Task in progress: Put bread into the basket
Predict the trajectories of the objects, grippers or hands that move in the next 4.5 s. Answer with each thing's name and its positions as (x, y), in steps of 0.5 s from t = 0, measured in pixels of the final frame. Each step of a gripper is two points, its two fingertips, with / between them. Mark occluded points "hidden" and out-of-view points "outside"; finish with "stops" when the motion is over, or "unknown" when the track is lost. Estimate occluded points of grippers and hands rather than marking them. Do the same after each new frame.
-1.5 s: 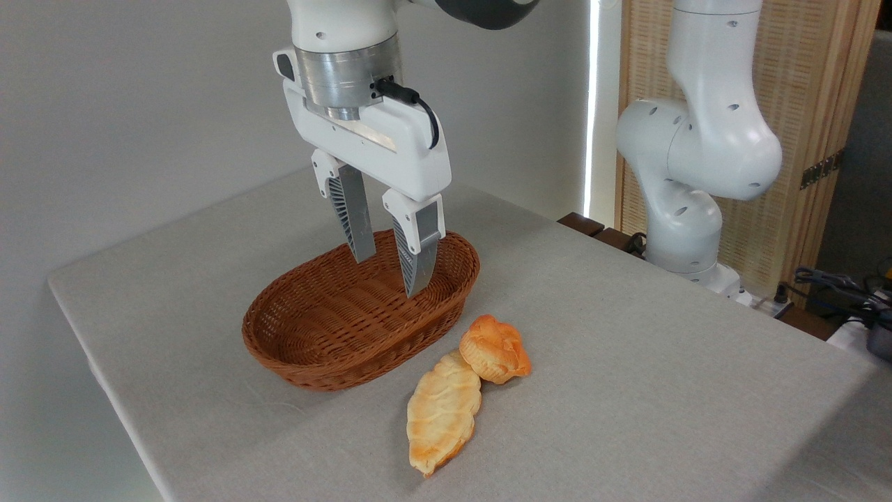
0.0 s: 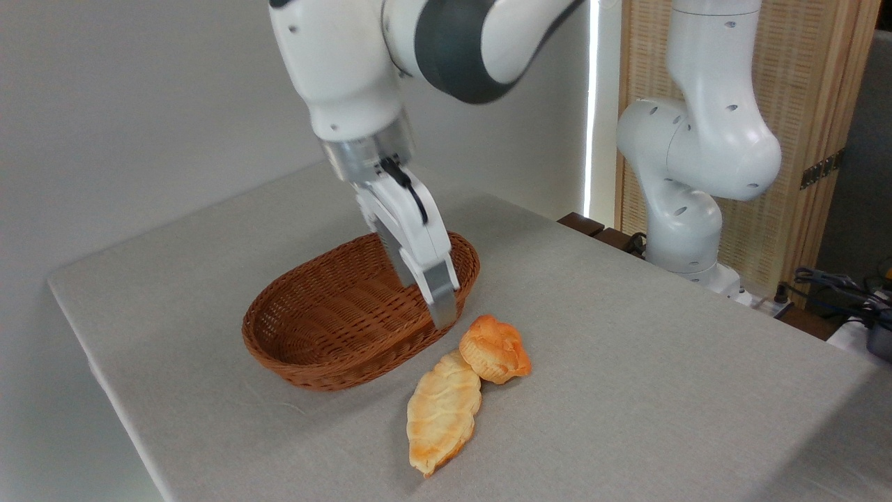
round orange bread roll: (495, 349) (495, 351) (495, 352) (486, 336) (444, 307) (372, 298) (329, 302) (328, 322) (328, 330) (328, 330)
robot gripper: (410, 286)/(445, 326) (458, 322)/(480, 358) (480, 343)/(494, 371) (474, 330)/(484, 348) (430, 298)/(443, 317) (355, 285)/(374, 306) (309, 279)/(335, 304) (304, 279)/(338, 309) (315, 269)/(358, 301) (343, 258)/(389, 296)

